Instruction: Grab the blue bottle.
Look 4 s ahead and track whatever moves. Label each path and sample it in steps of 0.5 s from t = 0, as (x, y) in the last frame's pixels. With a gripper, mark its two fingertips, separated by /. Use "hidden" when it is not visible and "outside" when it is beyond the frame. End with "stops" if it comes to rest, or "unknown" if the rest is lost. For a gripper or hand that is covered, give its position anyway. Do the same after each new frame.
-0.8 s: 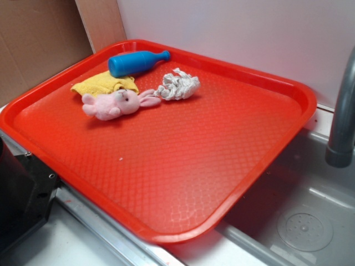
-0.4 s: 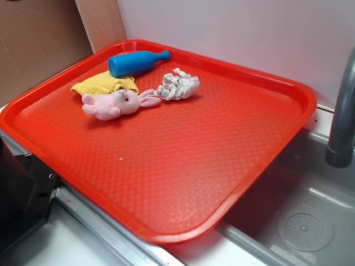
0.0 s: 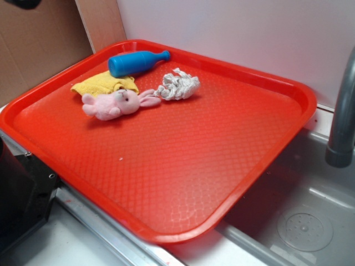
blue plastic bottle: (137, 63) (137, 63) (137, 63) (137, 63) (136, 62) (134, 61) (118, 40) (100, 18) (93, 17)
robot's right gripper: outside/(34, 3) (44, 13)/(76, 24) (65, 37)/(94, 46) (98, 57)/(123, 66) (123, 67)/(145, 75) (125, 69)/(144, 77) (103, 42)/(128, 48) (91, 29)/(120, 33) (79, 34)/(108, 37)

